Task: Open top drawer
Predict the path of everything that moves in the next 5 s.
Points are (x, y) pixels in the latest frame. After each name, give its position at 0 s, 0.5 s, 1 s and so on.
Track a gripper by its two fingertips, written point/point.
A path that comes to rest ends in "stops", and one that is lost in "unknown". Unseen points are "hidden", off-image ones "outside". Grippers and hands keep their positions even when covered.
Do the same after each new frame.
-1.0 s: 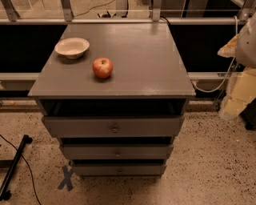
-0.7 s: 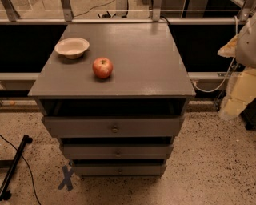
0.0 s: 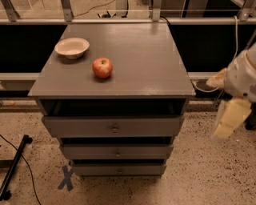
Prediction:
robot gripper with yellow fingers: (207, 83)/(216, 139) (189, 106)/(191, 162) (178, 114)/(179, 169) (171, 118)/(172, 171) (162, 123)/(160, 174) (155, 120)/(150, 170) (152, 117)/(145, 162) (152, 111)/(146, 153) (154, 108)/(146, 149) (154, 108)/(147, 146) (153, 112)/(146, 144)

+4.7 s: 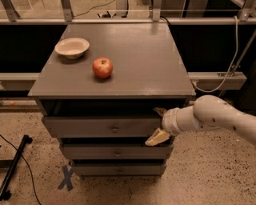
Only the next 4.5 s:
gray wooden drawer: (114, 117) (113, 119) (113, 123) (113, 125) (112, 132) (112, 138) (112, 141) stops
robot gripper with yellow fingers: (154, 109)/(146, 144) (152, 113)/(146, 144) (150, 119)/(146, 149) (150, 123)/(147, 154) (153, 134)/(151, 164) (157, 144)/(156, 175) (158, 146)/(159, 182) (159, 146)/(159, 186) (164, 133)/(164, 181) (169, 121)/(171, 176)

